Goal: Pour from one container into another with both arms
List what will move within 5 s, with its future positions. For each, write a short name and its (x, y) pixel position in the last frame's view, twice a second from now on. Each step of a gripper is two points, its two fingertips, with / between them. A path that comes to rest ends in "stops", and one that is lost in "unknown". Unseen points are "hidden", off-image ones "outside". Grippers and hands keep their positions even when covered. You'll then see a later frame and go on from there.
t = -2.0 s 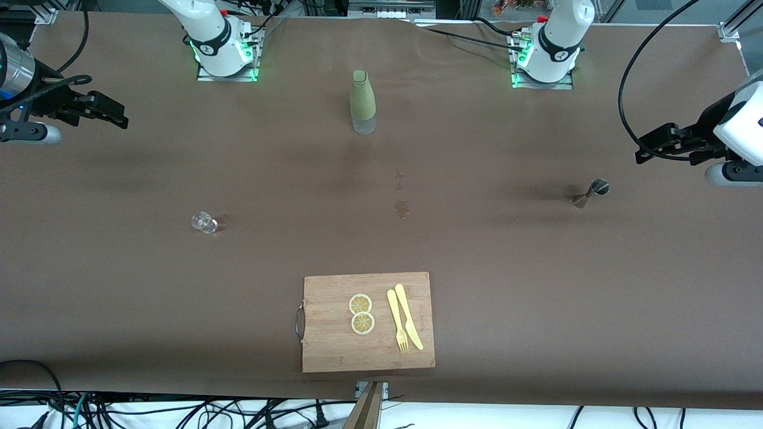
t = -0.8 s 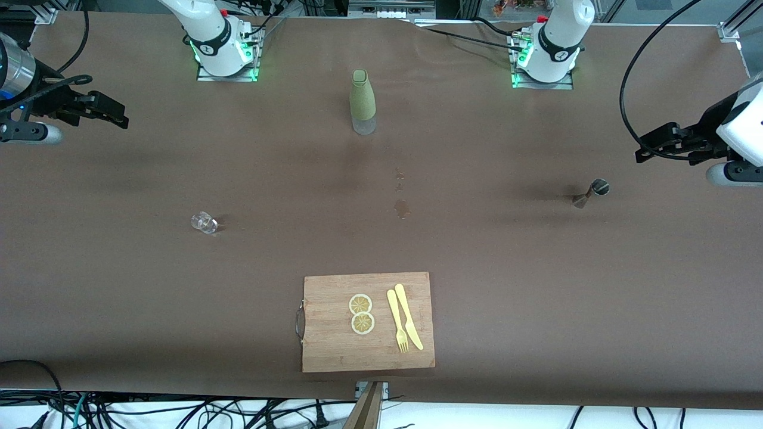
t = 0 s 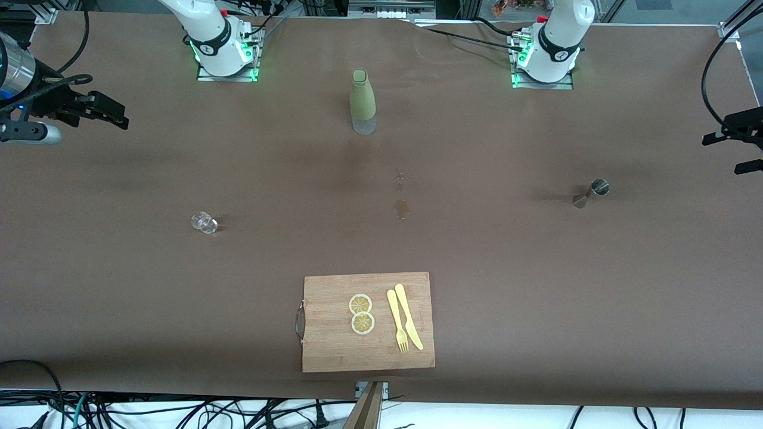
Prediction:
robot's left gripper: (704, 142)/(734, 168) (695, 138)/(707, 174) (659, 151)/(661, 187) (633, 162)/(634, 194) (612, 173)/(617, 204) (598, 177)/(602, 206) (589, 178)/(593, 207) (584, 179)/(588, 208) (584, 185)/(586, 206) (583, 191)/(584, 200) (578, 195)/(579, 202)
robot's right gripper: (79, 123)/(124, 125) (81, 125)/(125, 127) (80, 153)/(117, 140) (91, 174)/(110, 146) (132, 211)/(137, 179) (168, 231)/(171, 199) (193, 239)/(197, 209) (210, 241)/(213, 211) (213, 238)/(216, 213) (220, 230)/(220, 220) (225, 225)/(225, 220)

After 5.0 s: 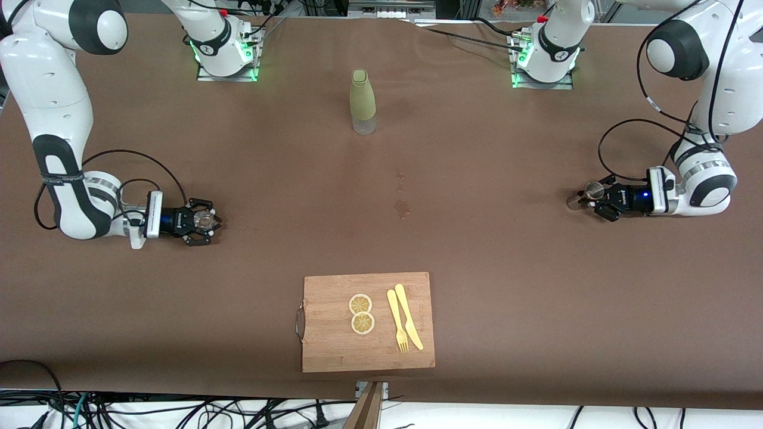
small clear glass: (205, 220) (219, 219) (246, 229) (273, 238) (291, 249) (301, 244) (324, 233) (337, 218) (340, 209) stops
metal jigger: (585, 195) (530, 212) (472, 218) (416, 220) (379, 207) (371, 206) (362, 207) stops
robot's left gripper: (578, 195)/(578, 202) (524, 212)/(524, 218) (463, 222)/(462, 229) (410, 221)/(411, 228) (374, 206)/(374, 213) (368, 208)/(369, 215) (359, 208)/(360, 215) stops
robot's right gripper: (225, 225)/(225, 220) (240, 222)/(240, 218) (271, 226)/(270, 221) (294, 241)/(294, 236) (311, 254)/(312, 249) (318, 254)/(319, 248) (340, 244)/(342, 238) (346, 227)/(348, 222) stops

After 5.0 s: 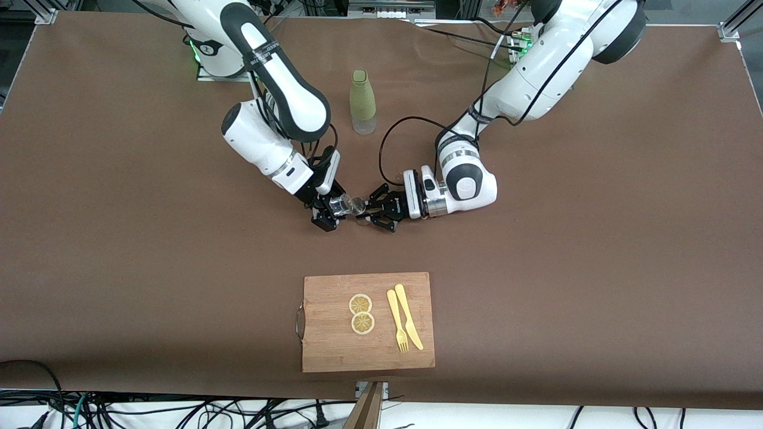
small clear glass: (342, 206) (343, 205) (346, 205) (346, 205) (345, 205) (340, 207) (315, 215) (284, 218) (247, 213) (230, 207) (229, 208)
metal jigger: (359, 210) (359, 211) (359, 211) (359, 211) (359, 211) (360, 212) (375, 211) (419, 210) (497, 208) (565, 204) (577, 199)
robot's left gripper: (355, 212)/(356, 218) (356, 213)/(357, 219) (356, 213)/(357, 219) (356, 213)/(357, 219) (356, 212)/(357, 219) (357, 213)/(358, 219) (363, 211)/(364, 218) (411, 210)/(411, 217) (493, 208)/(492, 214) (561, 203)/(562, 210) (573, 197)/(574, 204)
robot's right gripper: (345, 222)/(346, 218) (345, 223)/(346, 218) (347, 221)/(348, 217) (347, 222)/(348, 218) (346, 222)/(348, 217) (348, 219)/(350, 215) (331, 227)/(332, 222) (302, 227)/(304, 222) (266, 216)/(266, 211) (250, 209)/(250, 204) (249, 215)/(248, 207)

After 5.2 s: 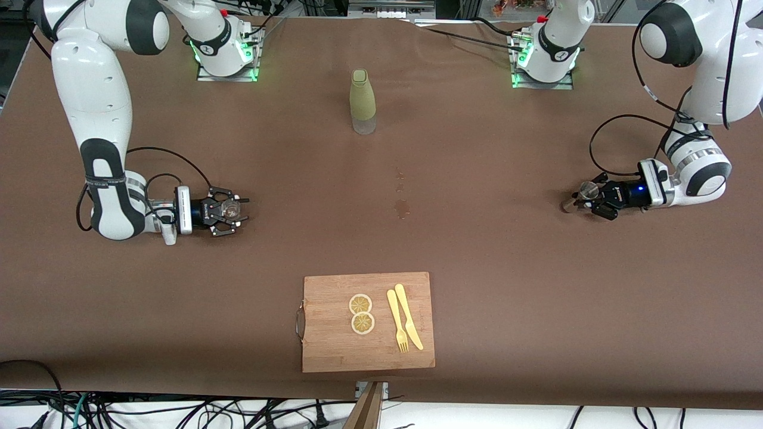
robot's left gripper: (573, 197)/(574, 204) (569, 197)/(570, 203) (572, 203)/(575, 215) (604, 208)/(605, 238) (632, 199)/(632, 230) (655, 193)/(672, 220) (624, 170)/(660, 196) (658, 166)/(707, 189) (651, 150)/(702, 157) (633, 148)/(681, 153) (633, 153)/(682, 161)
robot's right gripper: (250, 217)/(248, 201) (236, 220)/(233, 190) (205, 209)/(200, 178) (174, 204)/(166, 171) (163, 196)/(159, 163) (132, 173)/(145, 144) (75, 149)/(110, 130) (66, 130)/(111, 129) (59, 134)/(104, 135) (44, 135)/(90, 136) (39, 135)/(86, 137)

